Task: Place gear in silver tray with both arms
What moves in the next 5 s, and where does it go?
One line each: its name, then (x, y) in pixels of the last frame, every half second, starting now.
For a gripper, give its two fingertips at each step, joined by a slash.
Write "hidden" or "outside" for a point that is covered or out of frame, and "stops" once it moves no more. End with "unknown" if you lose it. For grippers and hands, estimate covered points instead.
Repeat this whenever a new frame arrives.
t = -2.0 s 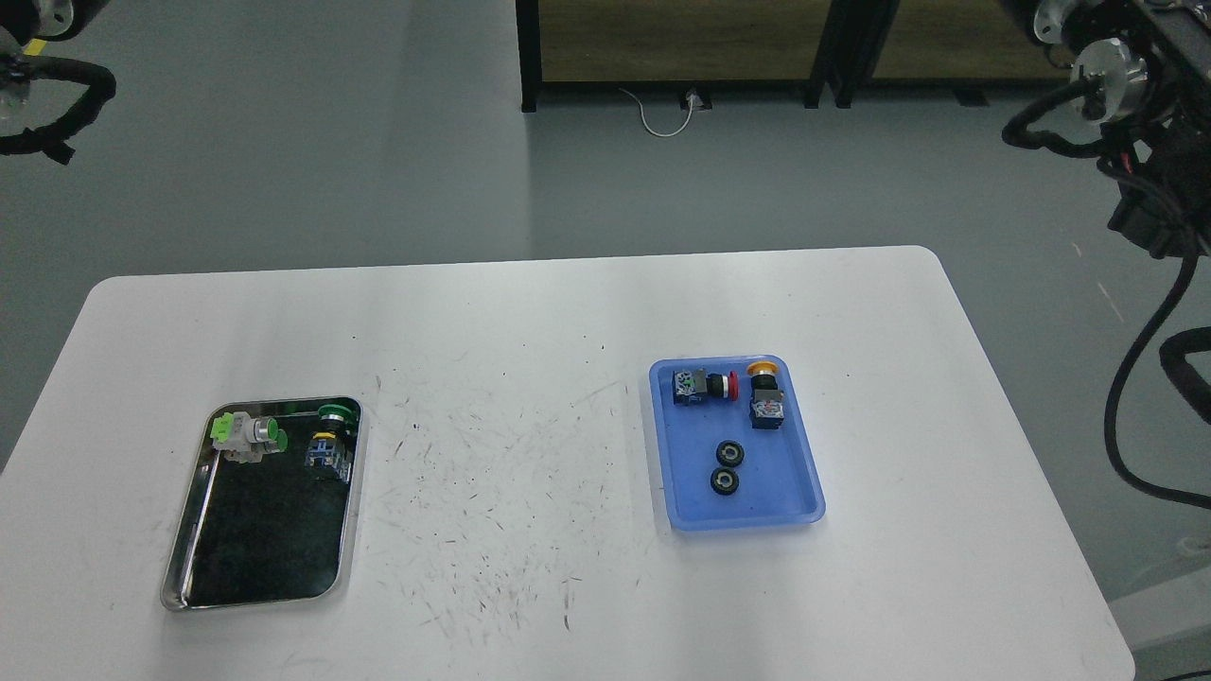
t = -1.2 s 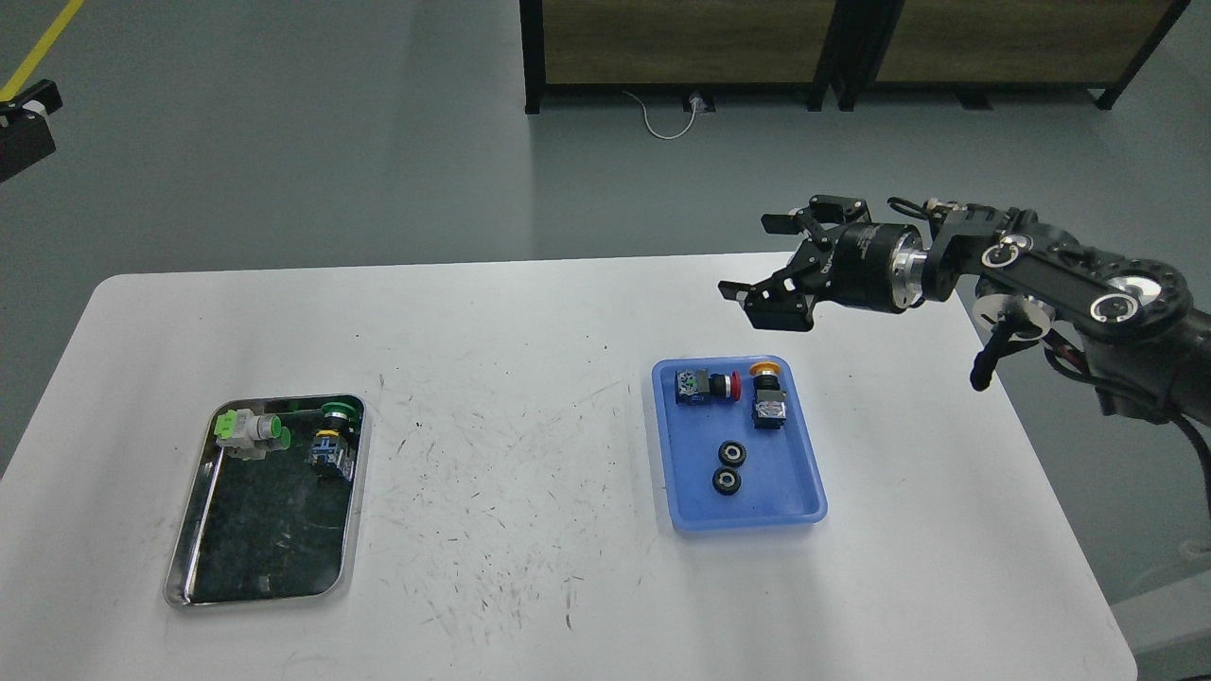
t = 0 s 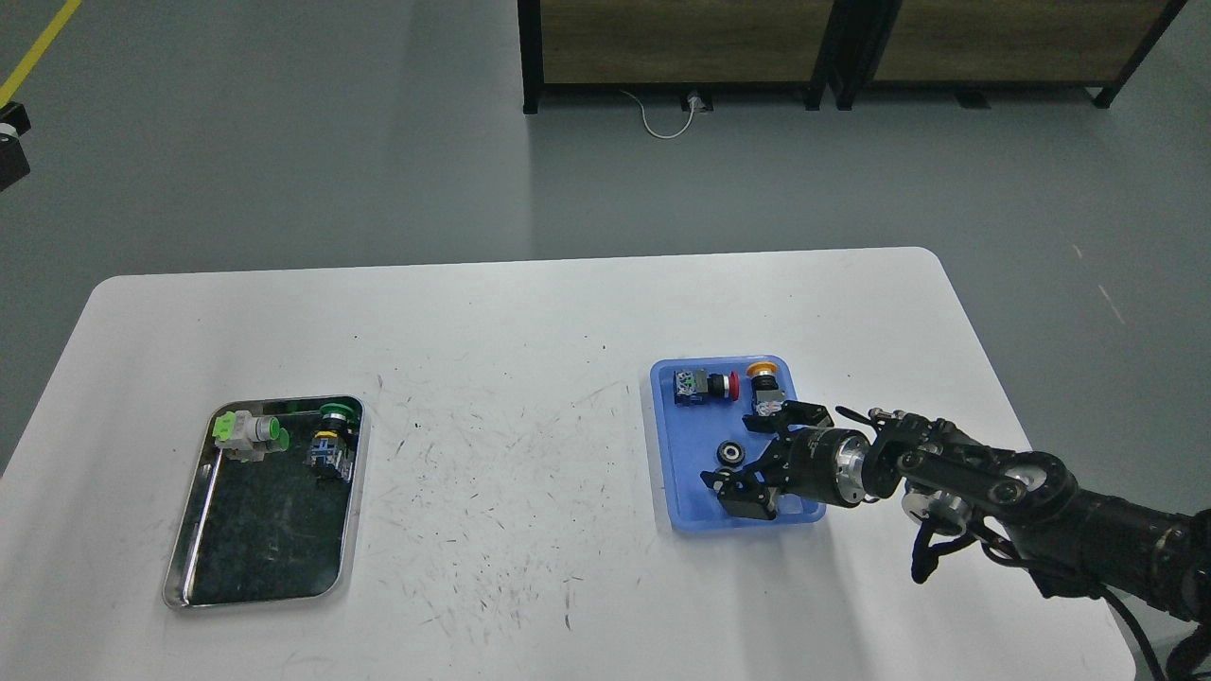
small black gear: (730, 454) (730, 454) (730, 454) (711, 448) (674, 436) (624, 467) (578, 512) (551, 515) stops
left gripper: (0, 68)/(21, 106) (0, 68)/(22, 107) (0, 68)/(21, 108) (0, 68)/(21, 107) (0, 68)/(21, 106) (0, 68)/(23, 105) (0, 68)/(29, 107) (0, 69)/(24, 107) (35, 101)/(79, 142) (238, 263)/(317, 312) (437, 431)/(497, 488)
right gripper: (702, 477)/(744, 420) (703, 467)/(738, 423) (708, 459)/(736, 427) (692, 451)/(713, 424) (658, 441)/(673, 413) (609, 475)/(616, 445) (563, 524)/(567, 492) (539, 527)/(542, 487) (558, 479)/(572, 419) (637, 286)/(679, 235) (753, 123)/(815, 79)

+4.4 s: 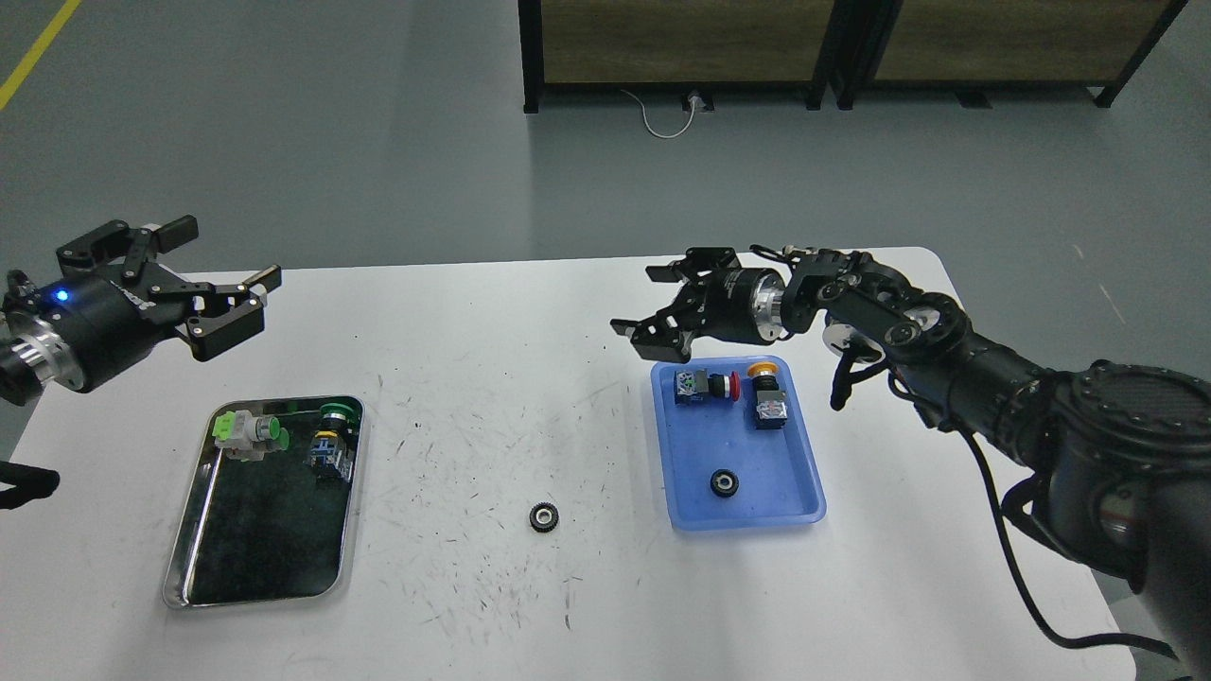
small black gear: (543, 516) (543, 516) (543, 516) (543, 516) (543, 516) (542, 515) (541, 494) (351, 442) (285, 516) (272, 535) (263, 548)
left gripper: (195, 225)/(278, 272) (423, 421)/(483, 477) (499, 476)/(557, 531) (533, 485)/(588, 540) (526, 489)/(570, 531) (533, 494)/(560, 524) (536, 475)/(558, 500) (346, 425)/(368, 447) (274, 501)/(304, 522) (216, 482)/(269, 505) (159, 453)/(237, 477)
right gripper: (611, 325)/(647, 272) (746, 127)/(809, 84) (781, 105)/(843, 60) (800, 102)/(865, 57) (799, 102)/(865, 57) (799, 102)/(865, 57) (800, 102)/(866, 57) (783, 104)/(848, 58) (759, 111)/(822, 66) (717, 153)/(773, 102) (672, 199)/(721, 140)

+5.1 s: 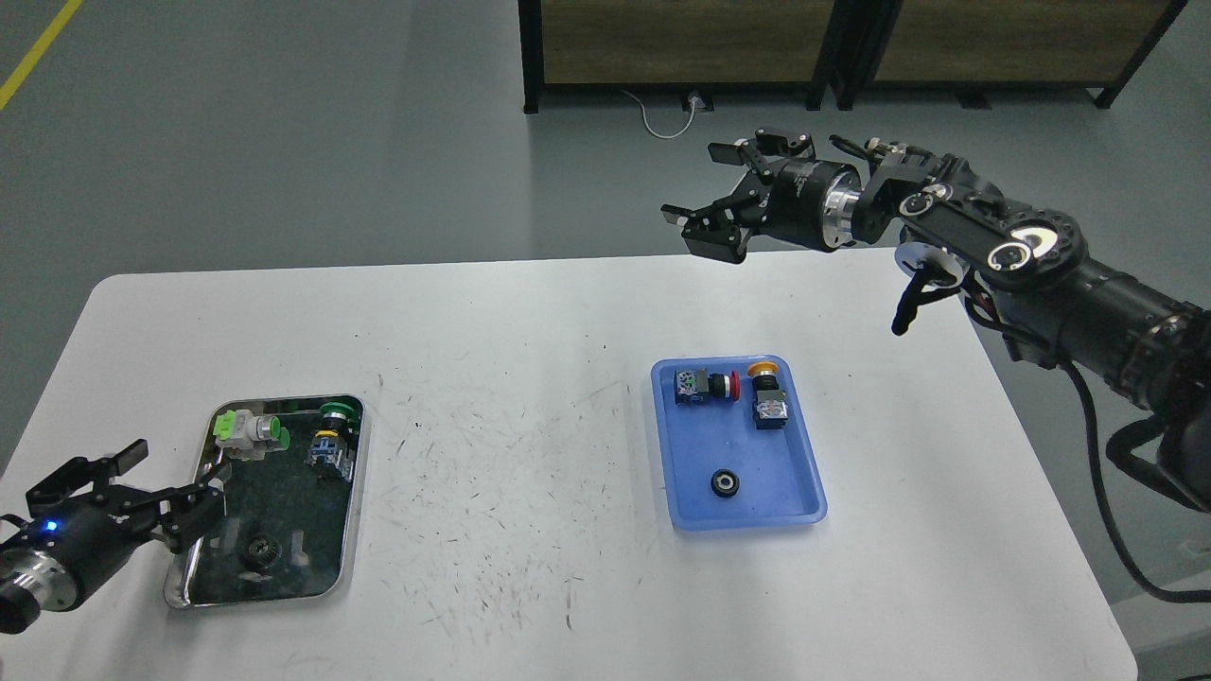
small black gear: (725, 482) (725, 482) (725, 482) (725, 482) (724, 483) (712, 476) (647, 442) (602, 466) (570, 479) (550, 478) (531, 478)
left gripper: (146, 446)/(229, 471) (65, 300)/(141, 322) (29, 193)/(89, 222) (0, 105)/(46, 141) (0, 103)/(41, 138) (0, 104)/(37, 140) (0, 103)/(44, 139) (0, 109)/(50, 146) (0, 114)/(55, 150) (0, 110)/(47, 146) (0, 106)/(42, 142)
right gripper: (662, 210)/(710, 149) (676, 347)/(706, 281) (702, 437)/(721, 371) (720, 508)/(732, 443) (710, 505)/(720, 450) (705, 487)/(708, 457) (639, 453)/(644, 421) (595, 478)/(596, 446) (563, 491)/(561, 458) (553, 477)/(553, 443) (550, 460)/(553, 423)

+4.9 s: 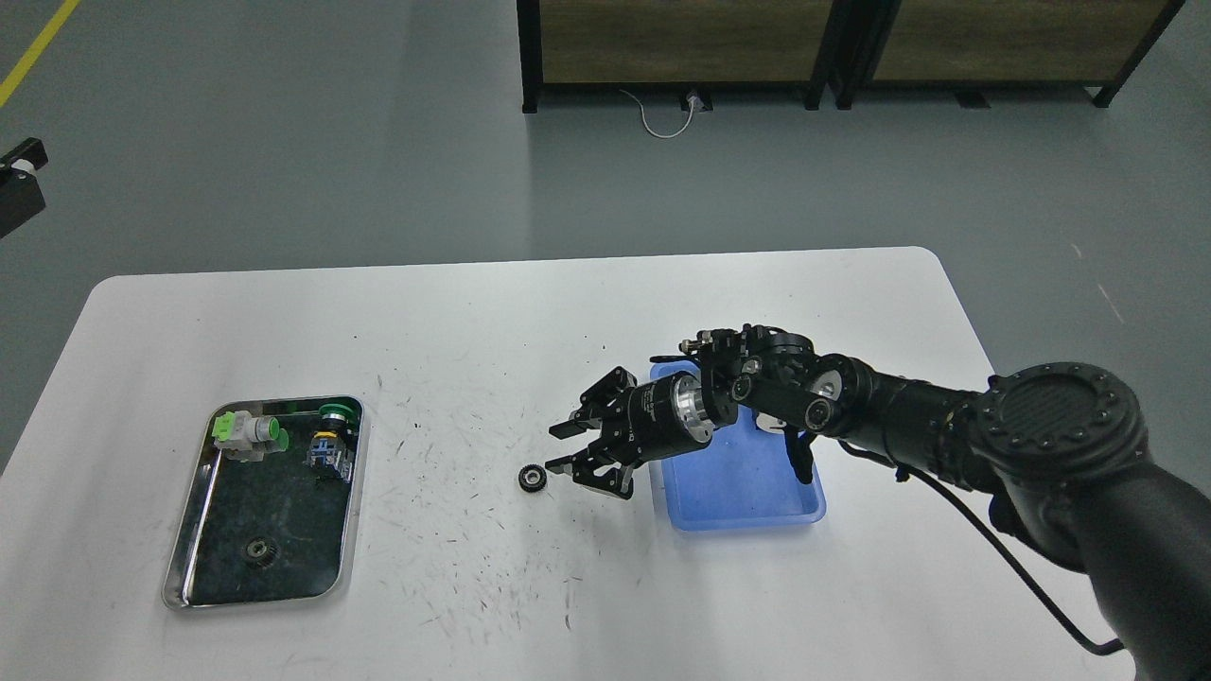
small black gear: (532, 479) (524, 475) (524, 475) (524, 475) (524, 475) (524, 475) (524, 475) (524, 475) (526, 479) (484, 442) (270, 388)
left gripper: (0, 106)/(40, 142) (60, 143)/(119, 181) (365, 315)/(433, 360) (441, 415)/(506, 460) (485, 442)/(545, 492) (507, 446)/(562, 489) (522, 448)/(562, 482) (519, 451)/(554, 480) (526, 456)/(551, 477) (482, 419)/(508, 440) (264, 367)/(296, 384)
right gripper: (547, 465)/(549, 431) (589, 383)/(608, 324) (681, 158)/(733, 98) (699, 131)/(756, 70) (705, 126)/(761, 65) (707, 126)/(764, 66) (712, 125)/(768, 64) (713, 123)/(770, 62) (713, 121)/(770, 60) (712, 115)/(770, 55) (703, 108)/(762, 45)

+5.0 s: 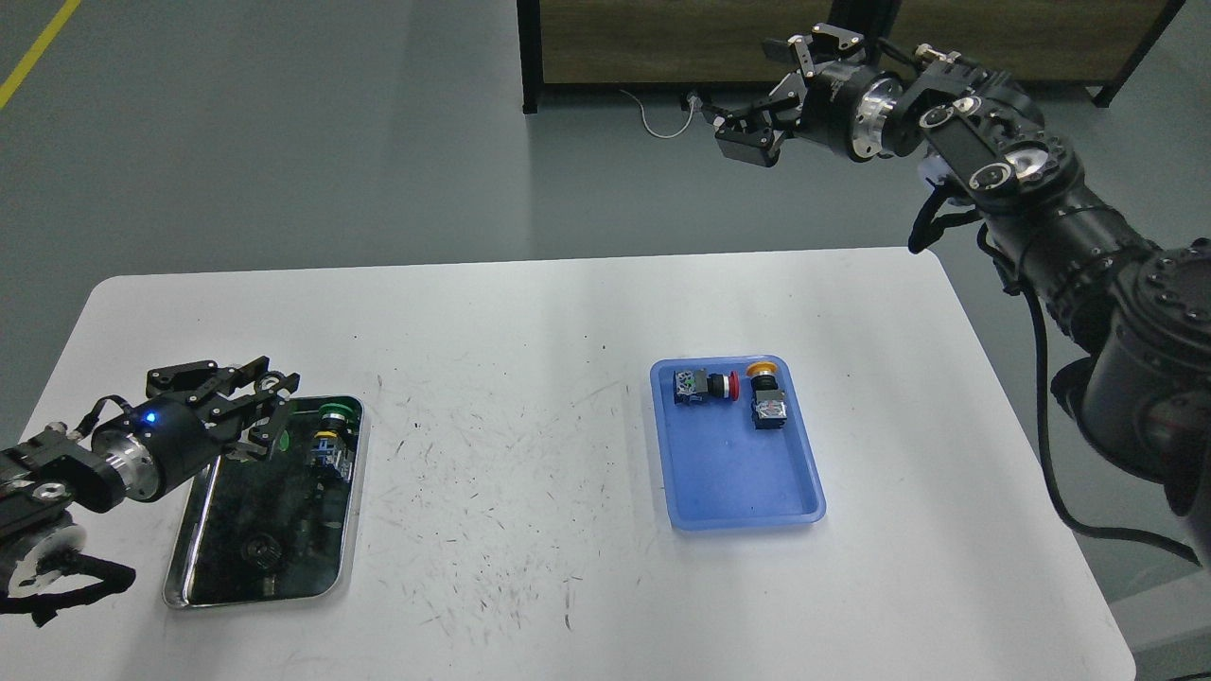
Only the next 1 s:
small black gear: (271, 384) (242, 484) (242, 505)
left gripper: (265, 363)/(297, 380) (229, 469)/(257, 488) (242, 479)/(284, 496)
right gripper: (704, 108)/(763, 45) (681, 106)/(744, 45) (668, 110)/(729, 45)

